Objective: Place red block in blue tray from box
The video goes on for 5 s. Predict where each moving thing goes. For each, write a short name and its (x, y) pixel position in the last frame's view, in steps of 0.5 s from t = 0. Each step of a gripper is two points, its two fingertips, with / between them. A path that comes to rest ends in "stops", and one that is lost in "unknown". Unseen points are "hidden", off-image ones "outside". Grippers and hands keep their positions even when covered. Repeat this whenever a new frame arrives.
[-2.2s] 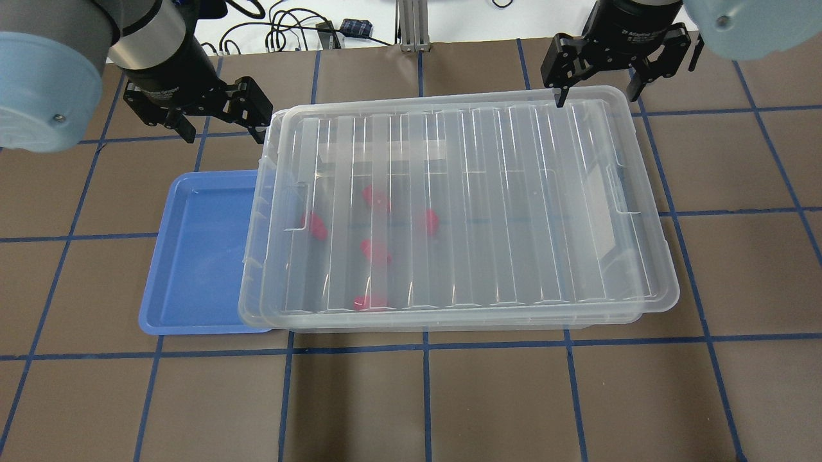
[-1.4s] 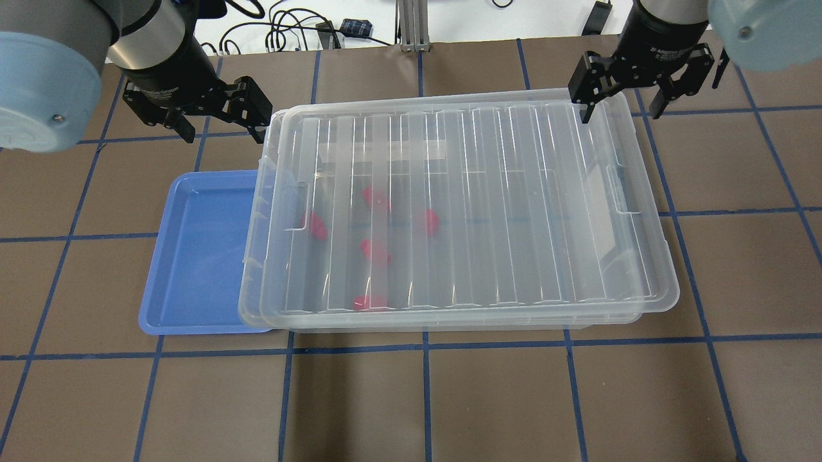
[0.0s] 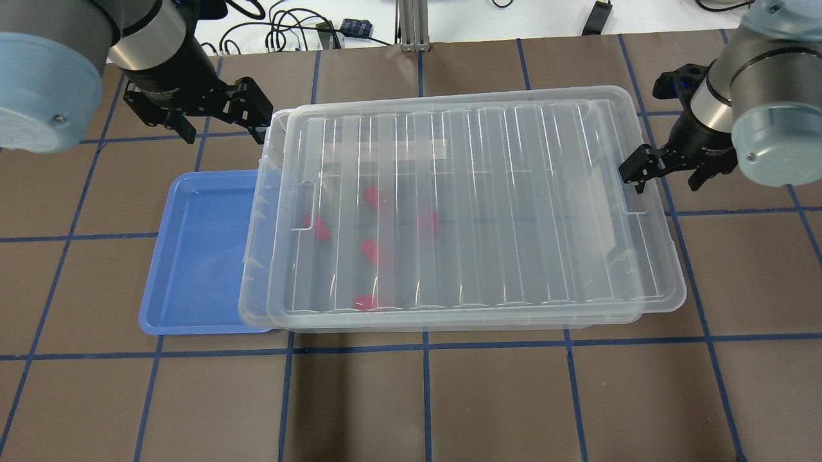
clear plastic box lid: (471, 207) (494, 207) (504, 207) (518, 207) (534, 207) (549, 207) (556, 207) stops
robot's left gripper: (196, 138)/(260, 138) (196, 138)/(260, 138) (197, 138)/(260, 139) (197, 138)/(260, 139) (197, 139)/(261, 139) (203, 146)/(266, 147) (205, 150)/(268, 151) (236, 163)/(296, 171) (261, 173)/(311, 196) (277, 182)/(311, 217) (292, 190)/(312, 229)
robot's right gripper: (633, 194)/(688, 188) (656, 193)/(710, 188) (665, 194)/(719, 189) (676, 195)/(730, 189) (692, 196)/(746, 190) (708, 198)/(762, 192) (716, 199)/(771, 193) (724, 200)/(780, 194) (733, 174)/(792, 168) (717, 128)/(780, 119) (644, 119)/(714, 112)

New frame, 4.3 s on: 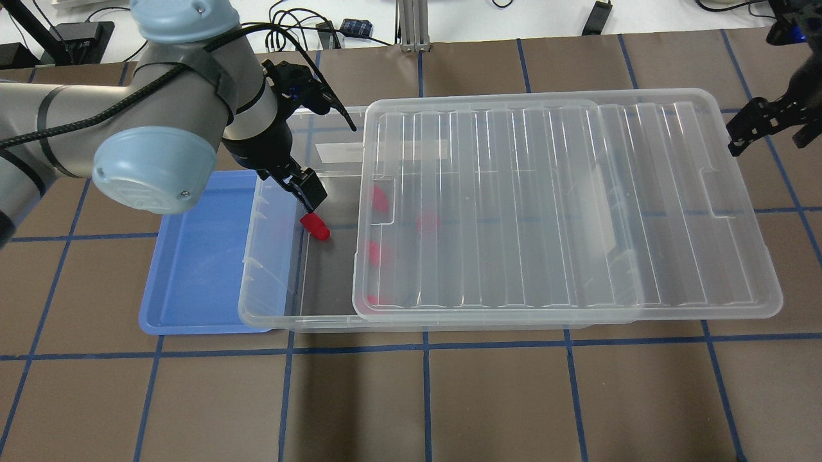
robot's left gripper: (269, 177)/(311, 207) (284, 187)/(312, 224) (299, 190)/(311, 230) (308, 195)/(311, 237) (308, 196)/(306, 238) (313, 202)/(310, 242) (319, 206)/(313, 246) (322, 212)/(314, 251) (323, 215)/(314, 254) (324, 224)/(318, 249) (325, 225)/(322, 236)
robot's right gripper: (733, 152)/(793, 145) (681, 117)/(748, 109) (607, 129)/(677, 122) (585, 133)/(656, 129) (573, 137)/(644, 133) (573, 138)/(643, 133) (573, 137)/(643, 133) stops

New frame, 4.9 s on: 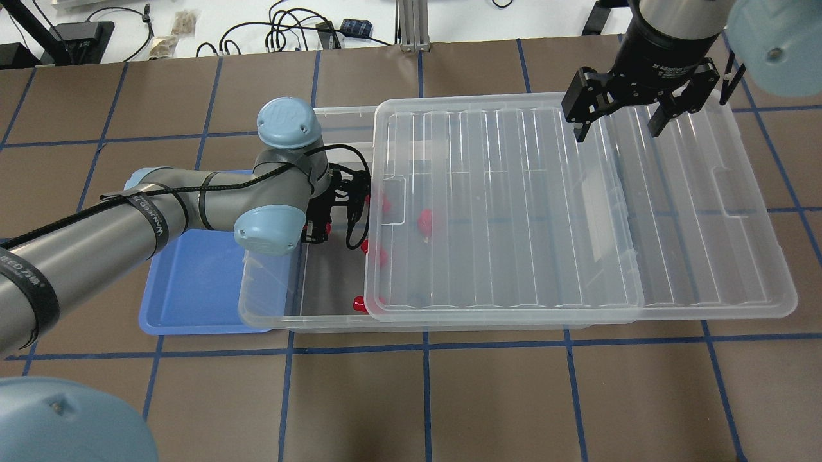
red block: (317, 226) (308, 214) (300, 203) (291, 193) (274, 187) (219, 193) (191, 208) (201, 227) (212, 245) (219, 244) (227, 242)
robot's left gripper: (325, 226)/(322, 237) (324, 216)/(322, 227) (319, 199)/(320, 212) (309, 182)/(314, 195) (289, 171)/(299, 182) (230, 174)/(242, 179) (164, 198)/(176, 200) (173, 219)/(185, 219) (176, 215)/(207, 212) (162, 205)/(210, 201) (148, 162)/(203, 158)

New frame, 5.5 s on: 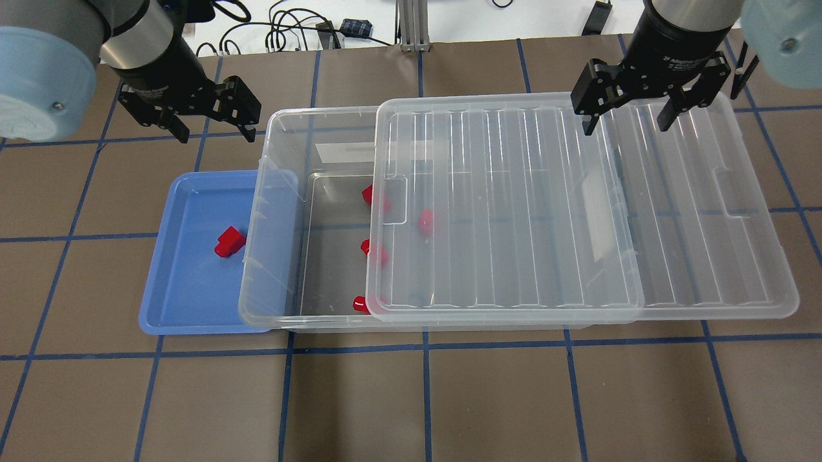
robot's right gripper: (588, 130)/(658, 127) (587, 130)/(657, 126) (587, 130)/(657, 127) (589, 127)/(659, 124) (591, 127)/(660, 121) (675, 128)/(743, 121) (771, 162)/outside (788, 192)/outside (774, 205)/outside (764, 206)/outside (744, 200)/(801, 203)

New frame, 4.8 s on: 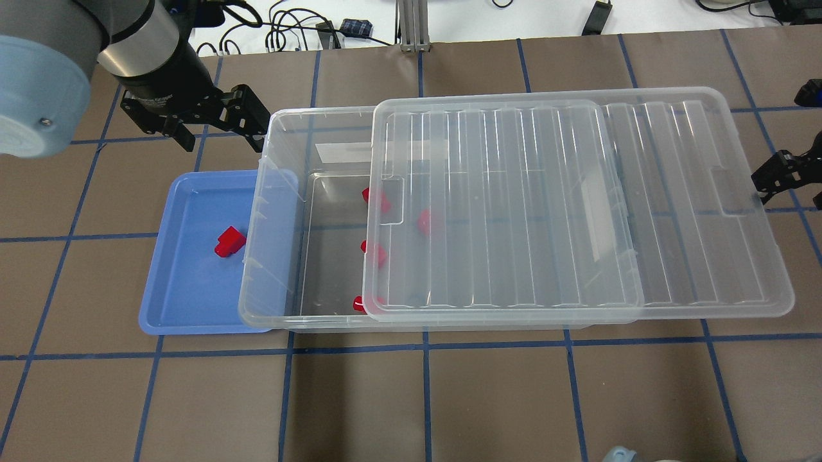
clear plastic box lid: (570, 207) (549, 207) (528, 207) (506, 207) (496, 207) (486, 208) (475, 208) (471, 208) stops
robot's right gripper: (753, 203)/(811, 205) (726, 196)/(783, 199) (706, 194)/(763, 196) (693, 191)/(751, 194) (677, 188)/(735, 191) (674, 188)/(732, 191) (664, 185)/(721, 189) (654, 184)/(711, 187) (648, 184)/(704, 188) (627, 183)/(681, 188) (607, 184)/(658, 193)

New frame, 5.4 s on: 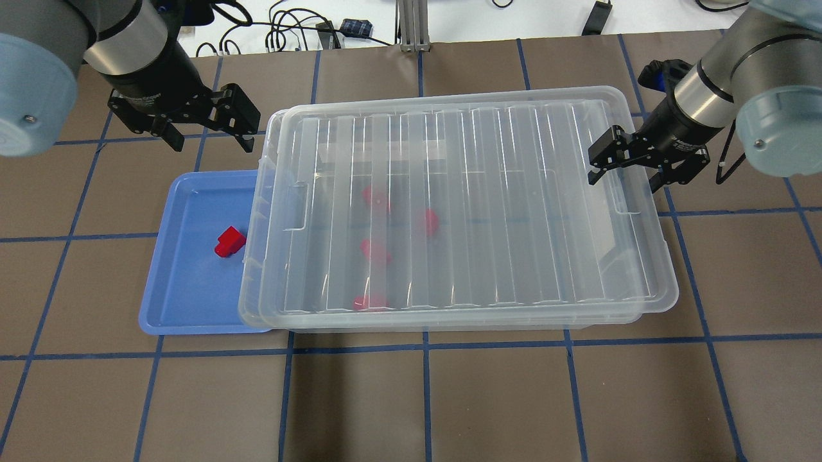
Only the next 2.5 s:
robot's right gripper: (590, 182)/(641, 193) (592, 172)/(645, 182) (627, 137)/(686, 142) (658, 108)/(730, 110) (608, 128)/(682, 122) (592, 130)/(665, 126)

